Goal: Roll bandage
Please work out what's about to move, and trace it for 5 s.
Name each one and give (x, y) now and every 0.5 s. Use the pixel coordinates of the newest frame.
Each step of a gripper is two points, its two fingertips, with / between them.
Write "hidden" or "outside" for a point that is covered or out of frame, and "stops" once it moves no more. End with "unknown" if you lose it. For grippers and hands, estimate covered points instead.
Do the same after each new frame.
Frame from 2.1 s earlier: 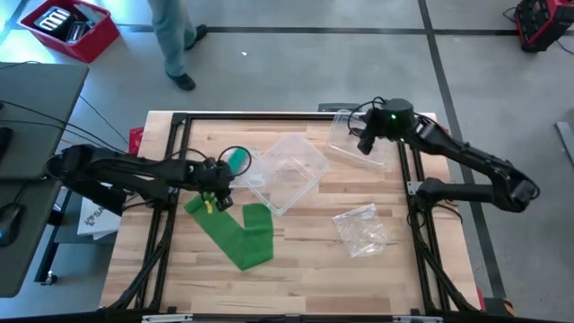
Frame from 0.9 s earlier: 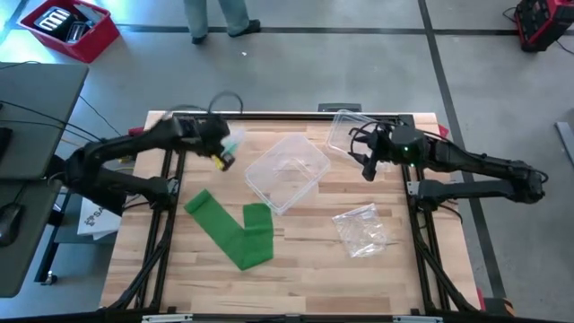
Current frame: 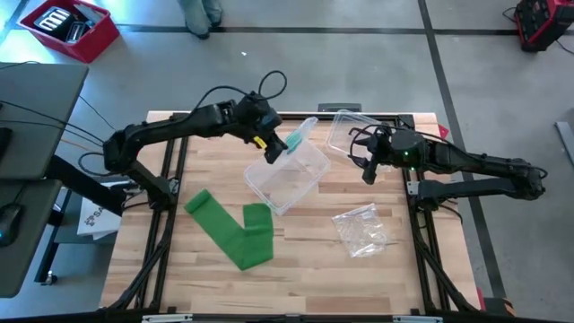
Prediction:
clear bag with teal roll: (299, 137) (299, 162) (299, 167) (299, 170) (294, 170) (288, 169) (291, 153) (290, 142) stops
clear plastic container: (288, 173) (288, 173) (288, 173) (288, 173) (288, 173) (288, 168) (292, 149) (287, 135) stops
robot's left gripper: (287, 147)/(287, 147) (286, 167)/(286, 167) (271, 174)/(271, 174) (292, 151)/(290, 155) (287, 134)/(286, 145) (251, 191)/(250, 198) (252, 156)/(253, 161) (239, 122)/(241, 127) (229, 165)/(232, 169) (195, 200)/(197, 201) (198, 207)/(198, 207)
robot's right gripper: (348, 156)/(353, 143) (348, 155)/(352, 143) (347, 155)/(352, 142) (346, 153)/(351, 141) (340, 168)/(342, 155) (315, 211)/(311, 199) (298, 189)/(299, 177) (295, 160)/(300, 149) (311, 164)/(314, 149) (308, 180)/(309, 166) (307, 203)/(307, 190)

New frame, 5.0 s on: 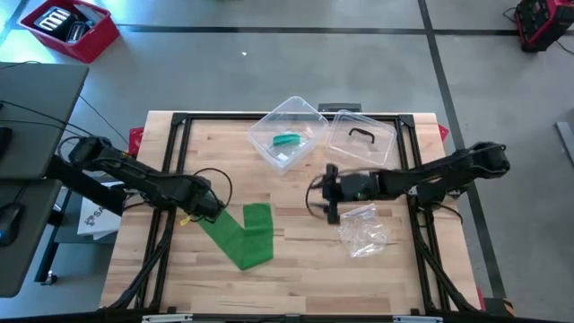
green bandage: (234, 231) (234, 231) (234, 231) (242, 230) (255, 239) (263, 245) (263, 245) (265, 245) (273, 246) (288, 250) (300, 255)
robot's left gripper: (198, 207)/(198, 207) (196, 210)/(196, 210) (196, 213)/(196, 213) (208, 213)/(208, 213) (225, 204)/(225, 204) (222, 201)/(222, 201) (194, 197)/(194, 197) (199, 201)/(199, 201) (219, 210)/(219, 210) (219, 208)/(219, 208) (247, 217)/(247, 217)
robot's right gripper: (307, 203)/(307, 190) (287, 242)/(284, 230) (261, 213)/(262, 203) (283, 204)/(283, 204) (319, 250)/(319, 250) (333, 276)/(332, 276) (337, 261)/(331, 251) (318, 272)/(312, 264) (344, 273)/(342, 271) stops

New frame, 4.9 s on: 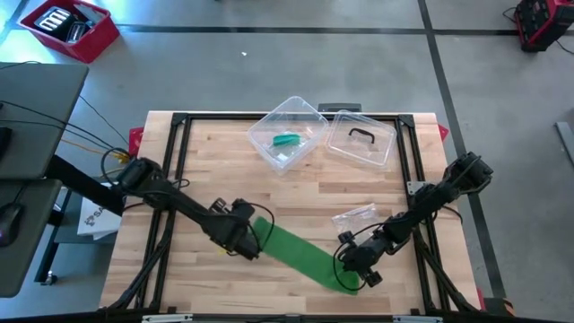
green bandage: (299, 255) (303, 257) (305, 257) (308, 258) (315, 262) (322, 267) (328, 269) (330, 269) (331, 269) (334, 271) (336, 272)
robot's left gripper: (243, 215)/(243, 215) (262, 233)/(262, 233) (254, 225)/(254, 225) (273, 227)/(273, 227) (276, 228)/(276, 228) (268, 238)/(268, 238) (279, 229)/(279, 229) (290, 239)/(290, 239) stops
robot's right gripper: (344, 270)/(343, 269) (343, 269)/(342, 268) (343, 268)/(343, 267) (343, 267)/(342, 266) (358, 281)/(358, 281) (361, 283)/(361, 283) (360, 282)/(360, 282) (361, 279)/(361, 279) (380, 290)/(371, 282) (377, 289)/(371, 284) (384, 298)/(384, 298)

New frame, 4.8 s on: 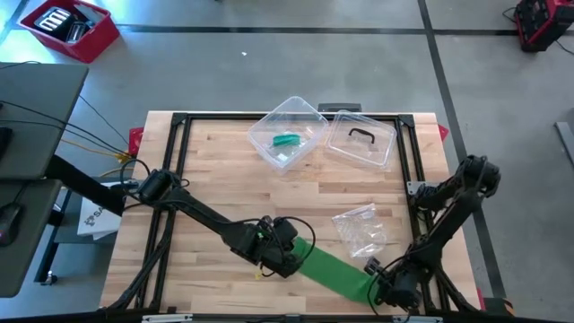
green bandage: (335, 272) (336, 273) (338, 273) (339, 273) (343, 274) (343, 275) (349, 278) (353, 280) (358, 283) stops
robot's left gripper: (295, 239)/(295, 239) (288, 245)/(288, 245) (285, 245)/(285, 245) (313, 243)/(313, 243) (300, 253)/(300, 253) (306, 247)/(306, 247) (305, 250)/(305, 250) (310, 254)/(310, 254) (323, 253)/(323, 253) (332, 265)/(332, 265) (341, 272)/(341, 272)
robot's right gripper: (381, 293)/(380, 293) (384, 296)/(384, 296) (382, 294)/(382, 294) (381, 293)/(381, 293) (381, 292)/(381, 292) (381, 290)/(381, 290) (390, 300)/(390, 300) (394, 297)/(394, 297) stops

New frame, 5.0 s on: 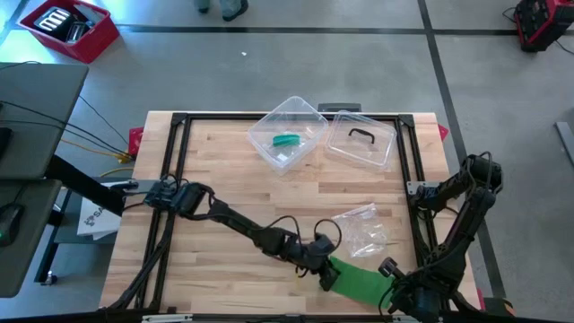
green bandage: (361, 283) (361, 283) (366, 284) (366, 285) (363, 286) (360, 286) (357, 283) (353, 281) (332, 271) (316, 257) (309, 248)
robot's left gripper: (341, 272)/(341, 272) (326, 276)/(326, 276) (328, 269)/(328, 269) (359, 268)/(359, 268) (335, 268)/(335, 268) (340, 279)/(340, 279) (337, 272)/(337, 272) (338, 273)/(338, 273) (294, 255)/(294, 255) (257, 261)/(257, 261) (248, 275)/(248, 275)
robot's right gripper: (394, 293)/(394, 293) (393, 291)/(393, 291) (393, 289)/(393, 289) (392, 287)/(392, 287) (389, 298)/(389, 298) (388, 309)/(388, 309) outside (358, 292)/(358, 292) (330, 270)/(330, 270) (296, 239)/(296, 239) (294, 225)/(289, 218)

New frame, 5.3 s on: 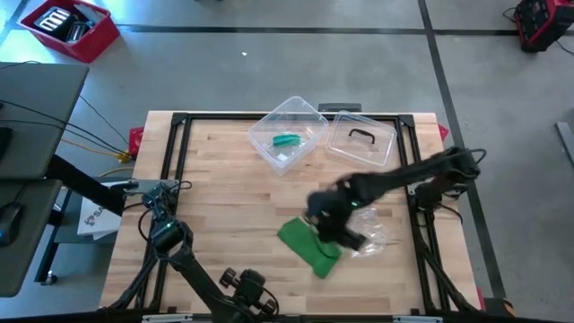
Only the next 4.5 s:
green bandage: (309, 247) (309, 247) (308, 247) (308, 246) (312, 241) (324, 253) (327, 259) (325, 272) (309, 257) (300, 233)
robot's left gripper: (258, 279)/(258, 279) (265, 263)/(265, 263) (251, 266)/(251, 266) (255, 264)/(255, 264) (272, 251)/(272, 251) (281, 248)/(283, 250) (302, 275)/(305, 284) (262, 264)/(267, 272) (265, 259)/(270, 266) (267, 255)/(272, 262)
robot's right gripper: (330, 250)/(320, 242) (336, 276)/(327, 268) (332, 275)/(317, 262) (333, 267)/(322, 257) (321, 246)/(319, 243) (326, 249)/(324, 246) (331, 258)/(328, 254) (325, 279)/(322, 274) (306, 250)/(303, 247) (296, 221)/(292, 211)

